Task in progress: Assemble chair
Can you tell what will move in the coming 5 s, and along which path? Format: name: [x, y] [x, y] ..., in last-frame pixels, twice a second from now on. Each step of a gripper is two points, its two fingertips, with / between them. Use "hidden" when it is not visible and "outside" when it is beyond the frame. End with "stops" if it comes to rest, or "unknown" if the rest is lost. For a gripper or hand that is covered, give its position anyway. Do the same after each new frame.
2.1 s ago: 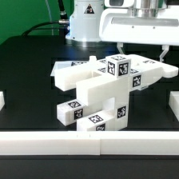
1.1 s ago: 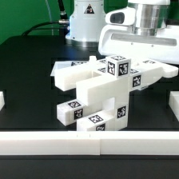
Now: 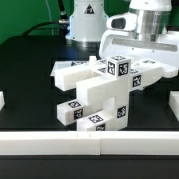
white cube nut with markers: [140, 83] [139, 83] hidden hidden [140, 37] [132, 30] [120, 32] [109, 37] [100, 42] [94, 47] [94, 49]
gripper: [130, 80]/[149, 83] [133, 81]/[145, 83] [133, 75]/[145, 76] [135, 44]/[149, 44] [135, 42]/[149, 42] [121, 29]/[136, 29] [106, 34]/[121, 33] [103, 35]/[119, 34] [86, 45]/[102, 46] [85, 47]/[101, 48] [85, 50]/[101, 50]

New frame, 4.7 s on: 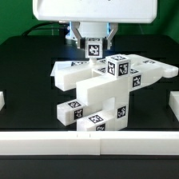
white cube nut with markers: [94, 48] [93, 50] [95, 50] [92, 49] [92, 53] [91, 53] [91, 53] [91, 54] [91, 55] [92, 55] [93, 55]
gripper: [85, 48]/[102, 48] [85, 50]/[101, 51] [86, 50]/[102, 51] [84, 50]/[100, 50] [83, 53]/[99, 54] [82, 54]/[98, 55] [82, 54]/[98, 55] [82, 54]/[97, 55] [81, 54]/[93, 56] [80, 55]/[94, 57] [78, 54]/[111, 57]

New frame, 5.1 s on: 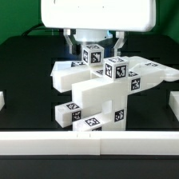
gripper: [78, 55]/[112, 57] [76, 55]/[112, 56] [80, 56]/[103, 56] [83, 57]/[99, 57] [83, 57]/[97, 58] [84, 57]/[96, 59] [78, 57]/[110, 60] [78, 58]/[114, 59] [75, 58]/[108, 57] [79, 58]/[103, 57] [84, 58]/[97, 58]

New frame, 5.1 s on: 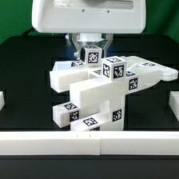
white cube nut with markers: [91, 56] [89, 56] [89, 56] [90, 56] [90, 56] [90, 56] [90, 56] [87, 56] [84, 57] stops
white chair assembly: [108, 91] [107, 91] [107, 91] [107, 91] [107, 91] [107, 91] [107, 91] [106, 91] [104, 91] stops
gripper: [82, 59]/[96, 59] [82, 59]/[96, 60] [83, 58]/[94, 61] [79, 57]/[99, 61] [75, 58]/[110, 60] [74, 59]/[109, 59] [72, 59]/[102, 57] [80, 60]/[94, 59] [75, 60]/[89, 60] [76, 59]/[88, 61] [77, 59]/[89, 61]

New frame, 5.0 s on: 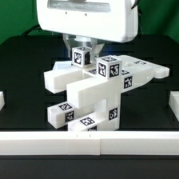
white cube nut with markers: [83, 57] [84, 57] [84, 57] [83, 57] [81, 57] [80, 57] [80, 58] [81, 58] [81, 58] [81, 58] [79, 58]
white chair assembly: [103, 90] [103, 90] [103, 90] [102, 90] [101, 90] [100, 90] [101, 90] [101, 90] [101, 90] [100, 90] [99, 90]
gripper: [77, 59]/[89, 61] [68, 58]/[101, 61] [65, 59]/[100, 59] [68, 60]/[95, 59] [74, 60]/[89, 60] [73, 59]/[87, 61] [75, 60]/[85, 63] [68, 58]/[93, 64] [64, 60]/[99, 62] [62, 62]/[97, 61] [66, 62]/[88, 61]

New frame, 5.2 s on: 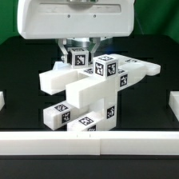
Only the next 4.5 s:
white cube nut with markers: [79, 58] [78, 58] [76, 58] [78, 58] [78, 58] [78, 58] [78, 58] [78, 58] [77, 58] [74, 58]
gripper: [70, 62]/[84, 61] [69, 61]/[84, 62] [70, 61]/[82, 63] [73, 60]/[81, 64] [67, 59]/[89, 66] [65, 60]/[97, 64] [62, 63]/[97, 63] [59, 64]/[92, 62] [69, 63]/[83, 63] [66, 63]/[80, 64]

